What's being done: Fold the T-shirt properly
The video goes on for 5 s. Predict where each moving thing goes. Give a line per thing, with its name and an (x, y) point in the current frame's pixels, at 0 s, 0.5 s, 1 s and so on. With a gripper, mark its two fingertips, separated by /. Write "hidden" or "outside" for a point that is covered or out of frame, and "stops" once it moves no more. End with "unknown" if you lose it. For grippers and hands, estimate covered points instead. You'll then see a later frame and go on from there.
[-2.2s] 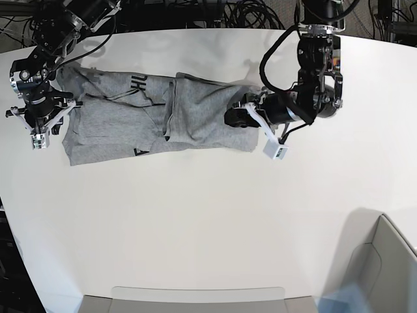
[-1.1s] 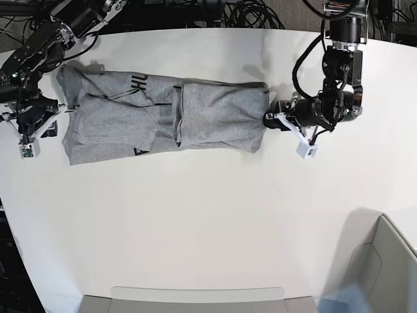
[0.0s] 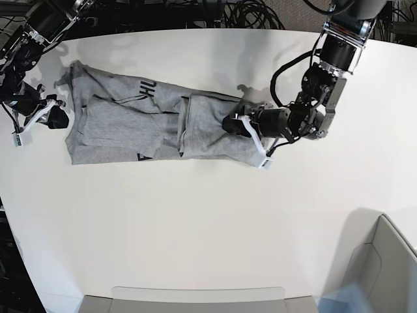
grey T-shirt with black lettering: (158, 121) (161, 125) (162, 126) (163, 127) (163, 127) (170, 127) (172, 127) (170, 128) stops
robot's right gripper: (66, 125)/(61, 124) (74, 106)/(70, 106) (86, 107)/(82, 106) (103, 115)/(96, 113) (98, 117)/(91, 115) (109, 124)/(103, 121) (126, 127)/(120, 125) (104, 135)/(97, 134) (100, 125)/(93, 124) (97, 121)/(90, 120) (82, 121)/(76, 118)

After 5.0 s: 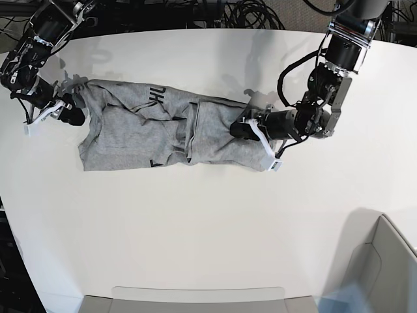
grey T-shirt with black lettering: (169, 128) (171, 128) (186, 131) (178, 131) (167, 128) (167, 128) (167, 128) (170, 128) (180, 126) (176, 130) (153, 140)
robot's left gripper: (243, 114)/(238, 113) (243, 115)/(238, 113) (242, 116)/(237, 114) (241, 113)/(236, 110) (233, 105)/(228, 102) (233, 105)/(228, 102) (232, 105)/(227, 101) (232, 104)/(227, 100) (233, 104)/(228, 100) (225, 109)/(220, 105) (242, 126)/(237, 123)
robot's right gripper: (82, 121)/(76, 118) (107, 127)/(101, 124) (141, 138)/(137, 138) (117, 149)/(117, 149) (87, 150)/(86, 150) (86, 162)/(75, 162) (92, 148)/(82, 147) (108, 148)/(100, 146) (144, 144)/(137, 145) (121, 154)/(118, 154) (88, 157)/(85, 156)

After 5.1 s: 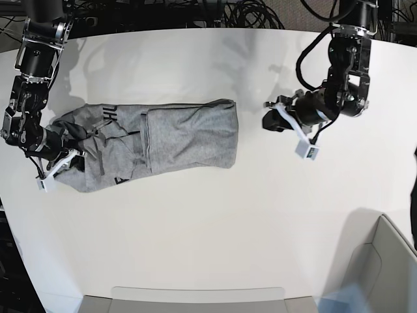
grey T-shirt with black lettering: (149, 142) (167, 143) (181, 143) (192, 139) (196, 144) (197, 142) (197, 141) (201, 141) (204, 146) (205, 160) (207, 170)
robot's left gripper: (262, 120)/(256, 118) (300, 102)/(295, 101) (301, 99)/(295, 97) (300, 99)/(294, 98) (300, 100)/(294, 98) (297, 100)/(291, 98) (230, 119)/(230, 118) (199, 96)/(198, 96) (234, 151)/(234, 151) (235, 172)/(234, 172) (193, 112)/(192, 112)
robot's right gripper: (86, 164)/(83, 163) (132, 172)/(128, 171) (168, 169)/(165, 168) (198, 159)/(191, 159) (240, 153)/(224, 158) (214, 171)/(197, 174) (118, 173)/(118, 173) (134, 151)/(134, 151) (201, 95)/(201, 95) (134, 144)/(134, 144) (129, 174)/(128, 174)

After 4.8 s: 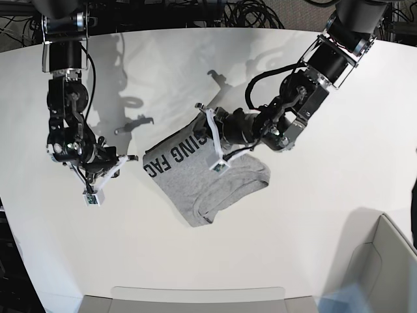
grey T-shirt with black lettering: (206, 169) (208, 172) (210, 175) (212, 178) (228, 179) (291, 180) (315, 170) (306, 163) (302, 160) stops
robot's left gripper: (196, 122)/(196, 122) (215, 127)/(214, 127) (261, 168)/(261, 168) (198, 179)/(198, 179) (224, 168)/(224, 168) (310, 153)/(309, 153) (312, 153)/(312, 153) (328, 181)/(327, 181) (315, 103)/(315, 103) (317, 37)/(316, 37) (324, 5)/(324, 5)
robot's right gripper: (115, 170)/(115, 170) (167, 155)/(167, 155) (154, 133)/(154, 134) (85, 112)/(85, 112) (68, 105)/(68, 105) (80, 111)/(80, 111) (86, 116)/(86, 116) (83, 130)/(82, 130) (89, 88)/(89, 88) (124, 39)/(123, 39) (128, 7)/(128, 7)

